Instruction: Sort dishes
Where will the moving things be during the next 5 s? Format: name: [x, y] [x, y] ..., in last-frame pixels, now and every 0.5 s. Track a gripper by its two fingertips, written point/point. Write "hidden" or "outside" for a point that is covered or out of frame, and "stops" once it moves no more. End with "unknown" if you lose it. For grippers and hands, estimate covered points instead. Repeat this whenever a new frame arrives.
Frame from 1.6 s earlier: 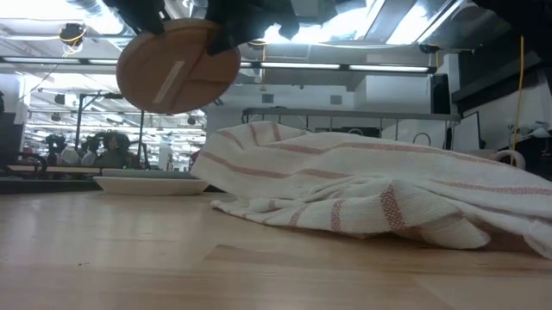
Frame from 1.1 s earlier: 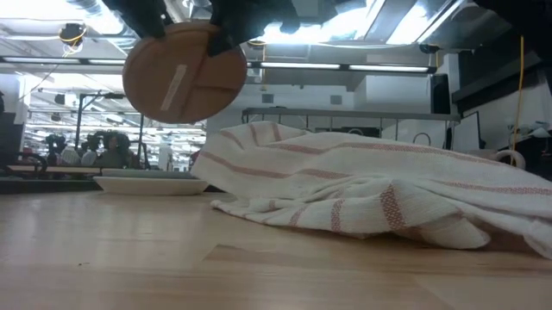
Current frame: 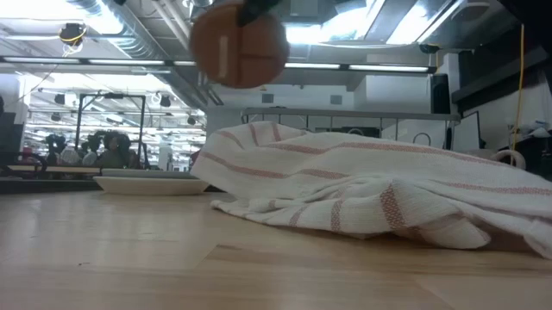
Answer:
orange divided plate: [239, 46] [302, 53] [346, 66] [340, 103] [342, 105] [336, 114] [333, 119] [338, 121] [345, 122] [348, 123] [352, 123]
grey wire dish rack: [350, 150] [350, 150] [350, 150] [350, 150] [350, 150] [350, 150] [350, 150] [356, 150] [363, 150] stops
robot's left gripper: outside [168, 1]/outside [184, 33]/[181, 25] [190, 49]/[187, 43] [190, 49]/[187, 43] [189, 49]/[187, 43] [180, 57]/[176, 52] [178, 57]/[175, 51] [161, 61]/[154, 57] [159, 63]/[150, 60] [156, 65]/[146, 62]
robot's right gripper: [241, 24]/[240, 23] outside [323, 41]/[327, 44] [318, 79]/[322, 82] [321, 82]/[327, 85] [316, 94]/[321, 96] [310, 99]/[316, 101] [314, 100]/[320, 102] [324, 105]/[331, 106] [321, 112]/[336, 115] [327, 113]/[348, 115]

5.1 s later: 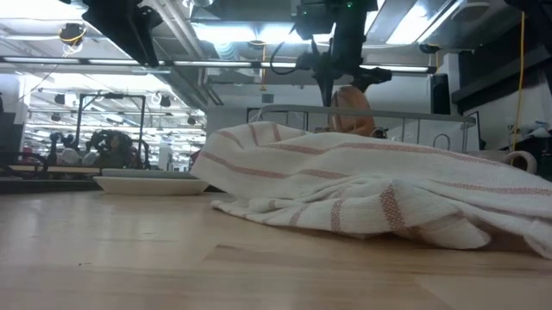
orange divided plate: [353, 123] [359, 136] [363, 144] stops
light grey plate: [151, 176] [151, 176] [151, 176] [151, 176] [151, 176] [151, 176] [153, 175] [157, 173] [159, 156] [151, 148] [147, 119]
robot's left gripper: [156, 65]/[146, 62] [156, 64]/[147, 62] [156, 65]/[147, 62] [159, 65]/[151, 63] [160, 81]/[163, 82] [171, 139]/[178, 140] [166, 175]/[170, 178] [180, 170]/[180, 171] [176, 146]/[176, 146] [164, 141]/[165, 141] [149, 93]/[149, 92]
robot's right gripper: [327, 112]/[348, 115] [348, 112]/[368, 111] [357, 112]/[373, 108] [361, 73]/[373, 67] [335, 47]/[341, 44] [359, 33]/[342, 40] [401, 28]/[369, 35] [381, 38]/[353, 38] [338, 33]/[317, 28] [306, 69]/[286, 58] [274, 80]/[256, 66]

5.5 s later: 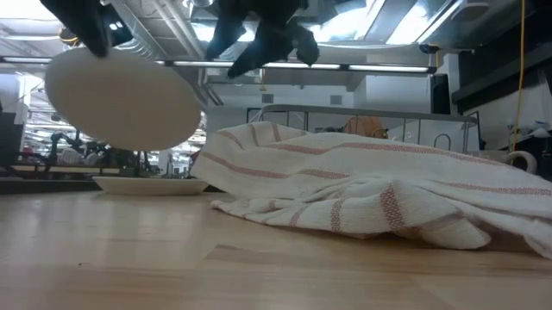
light grey plate: [123, 99] [116, 105] [112, 103] [109, 102] [109, 102] [109, 101] [109, 100] [110, 100] [109, 100] [106, 99] [104, 98]
robot's left gripper: [105, 57]/[105, 57] [81, 58]/[80, 57] [81, 50]/[80, 49] [66, 46]/[65, 45] stops
robot's right gripper: [228, 77]/[208, 60] [212, 112]/[190, 94] [209, 109]/[184, 92] [223, 108]/[198, 93] [224, 110]/[197, 92] [218, 101]/[192, 82] [209, 128]/[187, 114] [211, 131]/[191, 118] [209, 129]/[192, 118] [200, 123]/[199, 123] [198, 121]/[196, 120]

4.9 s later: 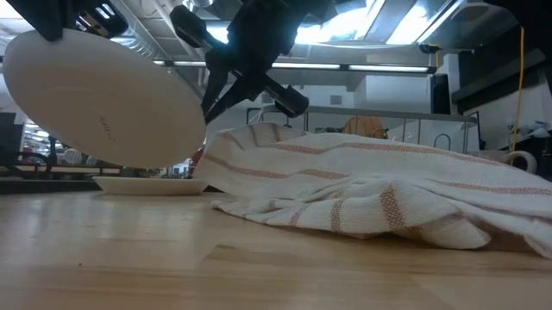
light grey plate: [104, 98] [100, 98] [98, 98] [98, 97] [82, 109] [72, 115] [74, 120] [58, 161] [52, 184] [50, 195] [50, 195]
peach plate: hidden hidden hidden hidden [110, 101] [101, 105] [103, 106] [103, 121] [100, 87] [113, 49] [166, 17]
robot's left gripper: [66, 44]/[64, 43] [64, 44]/[63, 43] [64, 44]/[63, 43] [72, 46]/[71, 46] [60, 45]/[52, 39] [22, 49]/[15, 43] [22, 50]/[14, 44] [26, 127]/outside [8, 82]/outside outside outside
robot's right gripper: [199, 122]/[197, 121] [195, 124]/[191, 121] [188, 119]/[182, 114] [187, 117]/[181, 113] [183, 116]/[182, 116] [187, 120]/[187, 120] [187, 120]/[186, 120] [190, 122]/[189, 122] [187, 121]/[187, 121] [176, 95]/[176, 95] [183, 9]/[183, 9]

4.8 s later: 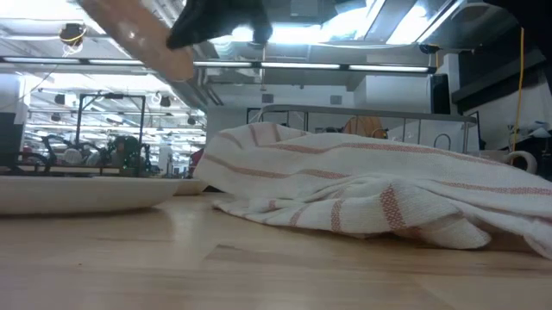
peach plate: [129, 26] [221, 3] [274, 47] [312, 86] [300, 90] [325, 57] [395, 33] [366, 32] [357, 61] [347, 90] [339, 113]
robot's left gripper: outside outside [68, 59]/[62, 54] [93, 81]/[91, 76] [94, 101]/[91, 96] [99, 103]/[98, 98] [118, 108]/[121, 104] [123, 109]/[127, 106] stops
robot's right gripper: [170, 46]/[170, 46] outside [305, 17]/[305, 17] [277, 37]/[277, 37] [288, 57]/[288, 57] [316, 18]/[316, 18] outside [366, 9]/[366, 9] [333, 61]/[333, 61] [336, 77]/[336, 77] [339, 87]/[339, 87]

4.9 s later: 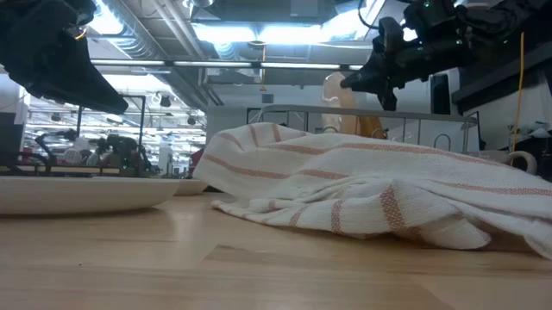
peach plate: [340, 114] [338, 111] [336, 108] [339, 124] [341, 137] [340, 146] stops
robot's left gripper: [122, 110]/[126, 107] [122, 110]/[126, 107] [122, 110]/[126, 107] [122, 110]/[126, 107] [122, 110]/[126, 107] [122, 110]/[126, 107] [122, 110]/[126, 107] [115, 114]/[117, 112] [125, 28]/[119, 19] outside outside
robot's right gripper: [339, 88]/[339, 88] [337, 79]/[337, 79] [336, 81]/[336, 81] [342, 100]/[342, 100] [345, 108]/[348, 113] [342, 100]/[345, 110] [344, 48]/[345, 59] outside outside [180, 56]/[165, 50] [159, 150]/[144, 134]

